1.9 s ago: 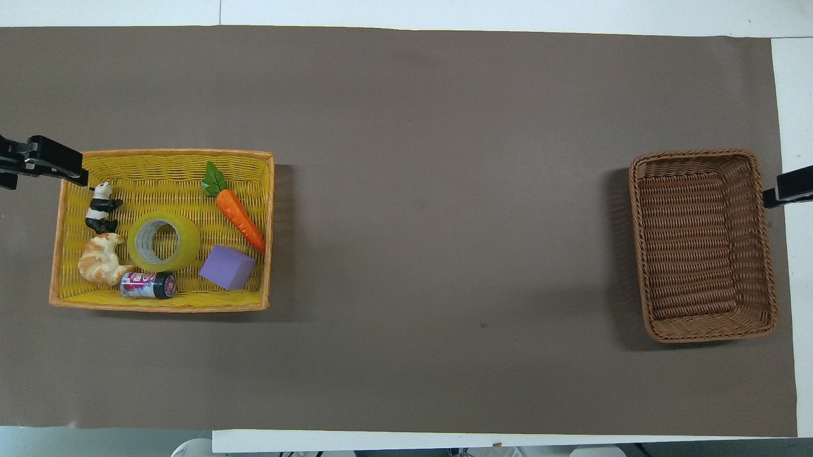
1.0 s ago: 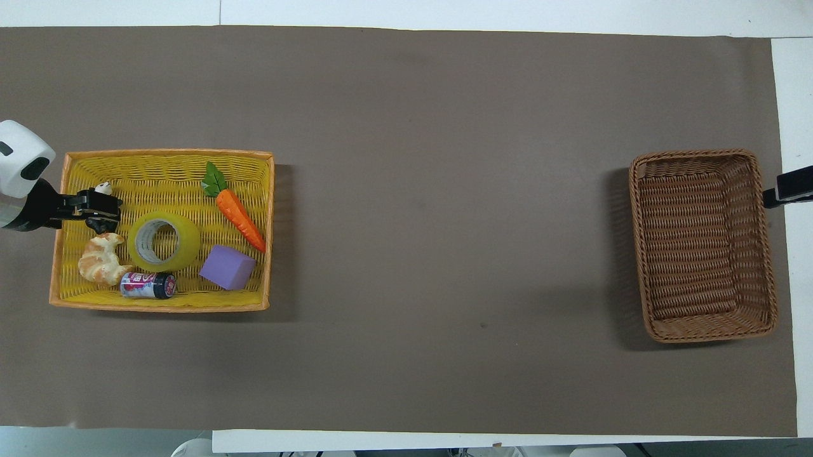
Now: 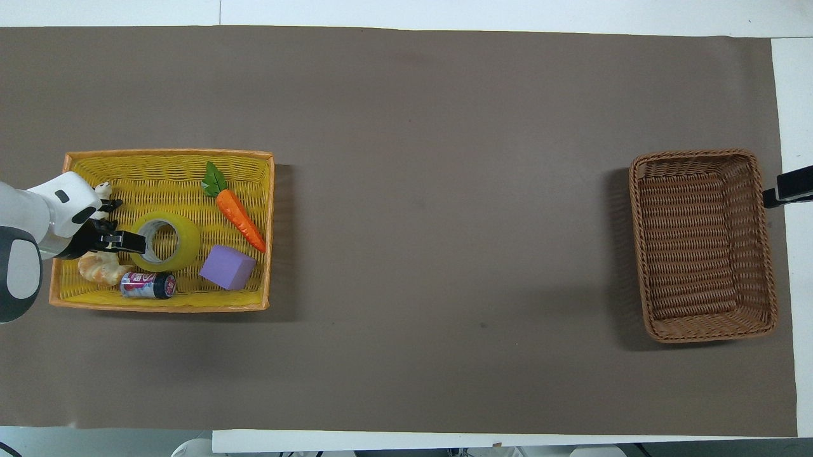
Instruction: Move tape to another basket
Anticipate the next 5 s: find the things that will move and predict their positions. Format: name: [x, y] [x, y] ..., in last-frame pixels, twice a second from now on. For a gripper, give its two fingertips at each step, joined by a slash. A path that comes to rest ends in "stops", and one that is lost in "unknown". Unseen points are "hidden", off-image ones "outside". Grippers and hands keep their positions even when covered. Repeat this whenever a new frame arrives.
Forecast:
yellow tape roll: [164, 241] [164, 241] [164, 241] [162, 242] [154, 225] [174, 200] [278, 184] [329, 179] [354, 190] stops
robot's left gripper: [139, 246]/[94, 245] [145, 246]/[102, 245] [152, 249]/[112, 247] [151, 251]/[132, 250] [141, 246]/[130, 245] [157, 203]/[146, 204] [263, 191]/[252, 194] [312, 183]/[301, 187] [341, 199]/[329, 202] stops
robot's right gripper: outside/[769, 199] outside/[769, 199] outside/[769, 199] outside/[769, 199] outside/[769, 199] outside/[769, 199] outside/[769, 199] outside/[771, 201] [775, 195]/[732, 187] [624, 139]/[610, 119] [480, 133]/[456, 115]

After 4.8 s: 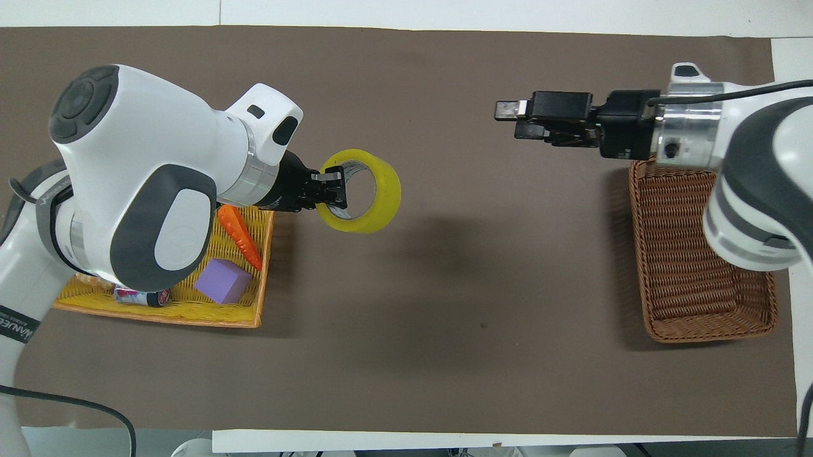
yellow tape roll: [358, 192] [357, 193] [357, 193] [357, 192] [357, 192] [357, 192] [357, 192] [356, 192] [358, 194] [359, 191] [457, 175]
robot's left gripper: [340, 200]/[328, 203] [339, 202]/[327, 205] [339, 201]/[327, 205] [338, 201]/[326, 204] [338, 201]/[326, 204] [338, 201]/[326, 204] [338, 201]/[326, 205] [337, 201]/[325, 204] [339, 203]/[327, 206] [338, 186]/[295, 202] [203, 154]/[148, 178]
robot's right gripper: [516, 131]/[497, 114] [436, 155]/[408, 132] [418, 173]/[389, 148] [398, 189]/[366, 167] [393, 193]/[361, 172] [396, 197]/[361, 180] [393, 197]/[361, 182] [389, 196]/[362, 184] [386, 198]/[367, 190] [391, 195]/[371, 186] [455, 174]/[441, 164]

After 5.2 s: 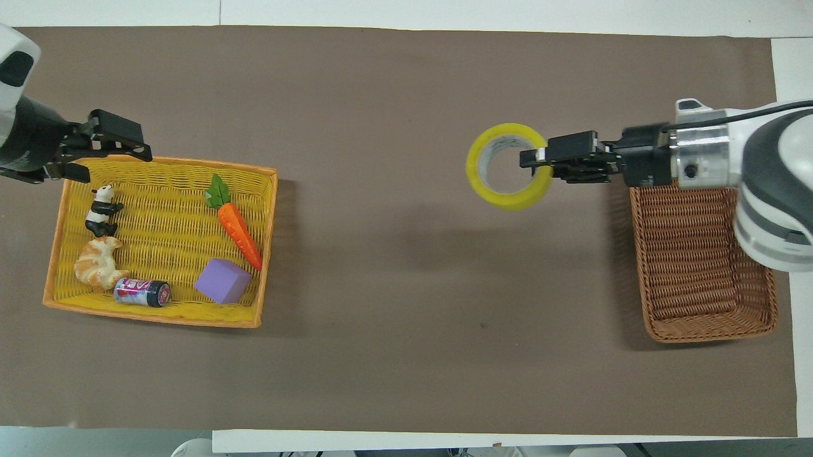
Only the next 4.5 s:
yellow tape roll: [509, 166] [682, 223] [723, 274] [704, 268] [694, 263] stops
robot's left gripper: [137, 154]/[80, 174] [39, 174]/outside [38, 176]/outside [41, 179]/outside [43, 181]/outside [60, 183]/outside [72, 182]/[8, 182] [67, 174]/outside [54, 162]/outside [45, 162]/outside
robot's right gripper: [537, 172]/[527, 162] [693, 223]/[692, 219] [737, 266]/[735, 267] [709, 259]/[705, 260] [709, 256]/[703, 258] [715, 258]/[703, 262] [743, 241]/[723, 250] [797, 200]/[754, 214] outside/[790, 197] outside/[756, 201]

